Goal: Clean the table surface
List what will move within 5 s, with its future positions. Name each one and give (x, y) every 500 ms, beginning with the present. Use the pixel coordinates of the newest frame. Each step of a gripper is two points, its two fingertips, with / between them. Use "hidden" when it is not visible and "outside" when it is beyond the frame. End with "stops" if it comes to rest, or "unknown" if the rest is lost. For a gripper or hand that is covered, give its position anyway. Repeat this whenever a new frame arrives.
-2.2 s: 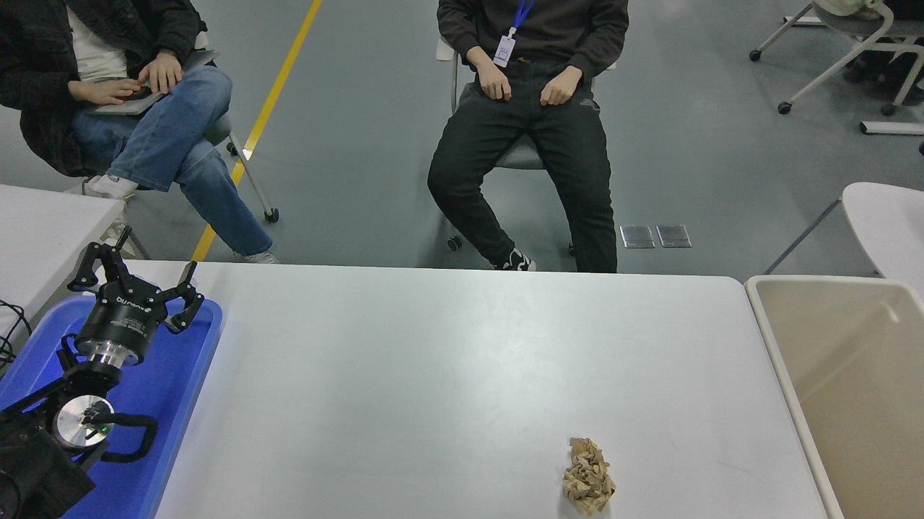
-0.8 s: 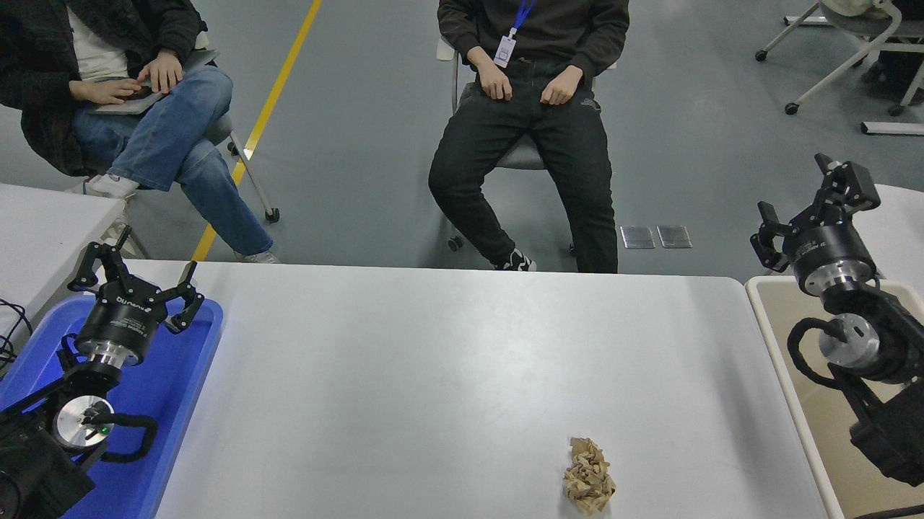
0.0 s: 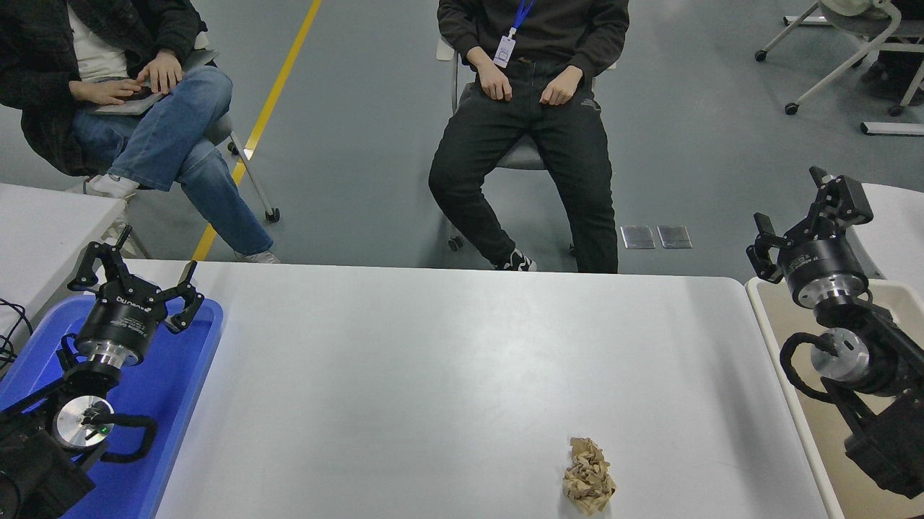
robot's right gripper: (820, 165)/(766, 208) (838, 172)/(784, 215) (848, 190)/(796, 233) (856, 199)/(805, 241) (876, 206)/(825, 248) (890, 213)/(839, 255) (893, 219)/(842, 262) (916, 213)/(863, 257) (922, 207)/(867, 251) (923, 210)/(868, 254) outside/(888, 251)

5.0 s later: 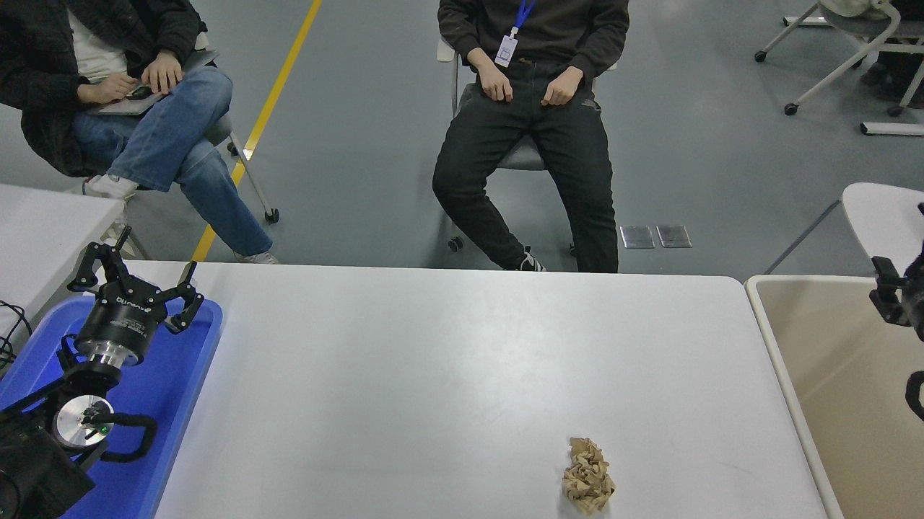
robot's right gripper: outside/(888, 250) outside/(921, 225) (836, 176)/(856, 220) (753, 184)/(797, 206) (647, 242)/(697, 232) (587, 344)/(629, 321) (569, 427)/(610, 408) (567, 468)/(609, 452) (567, 490)/(609, 476) (562, 491)/(594, 479) (579, 485)/(579, 485)

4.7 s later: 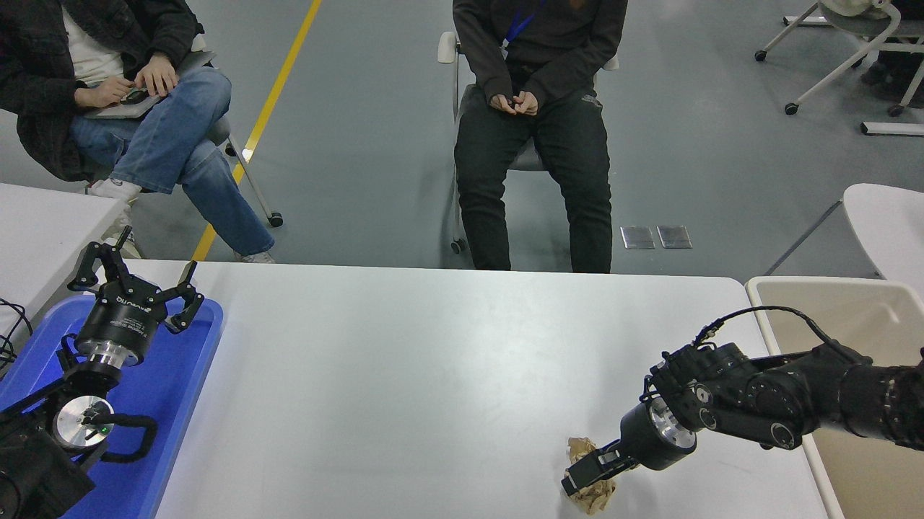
crumpled brown paper: (588, 477) (585, 463) (542, 380) (507, 262) (556, 139) (674, 81) (784, 78) (868, 134) (923, 213) hidden (889, 396)
robot's right gripper: (576, 490)/(576, 490) (580, 474)/(580, 474) (550, 417)/(550, 417) (482, 272)/(482, 272) (540, 126)/(540, 126) (678, 67)/(678, 67) (790, 66)/(790, 66) (901, 117)/(901, 117) outside outside (897, 391)/(897, 391)

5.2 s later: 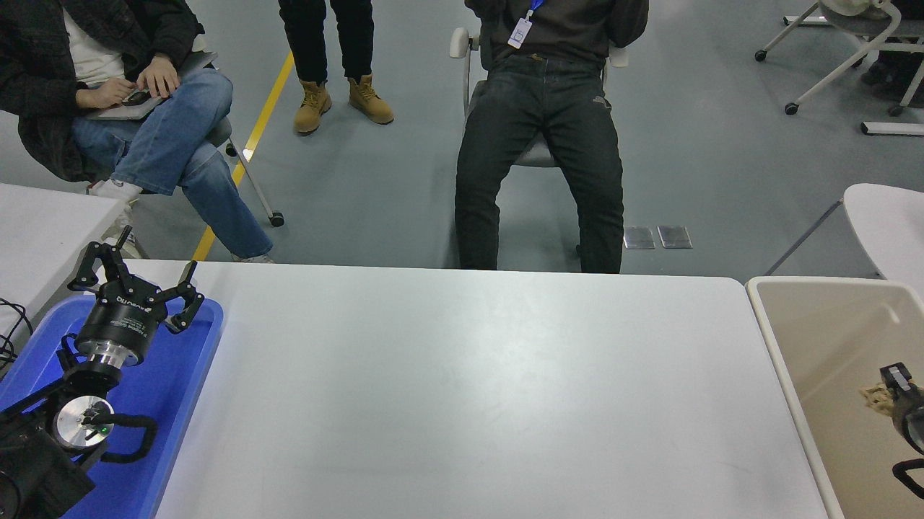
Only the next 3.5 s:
crumpled brown paper: (885, 396) (831, 435) hidden hidden hidden hidden hidden hidden
robot's right gripper: (889, 371)/(915, 412) (902, 363)/outside outside outside outside outside/(818, 39) (810, 78)/(751, 129) (781, 151)/(729, 193)

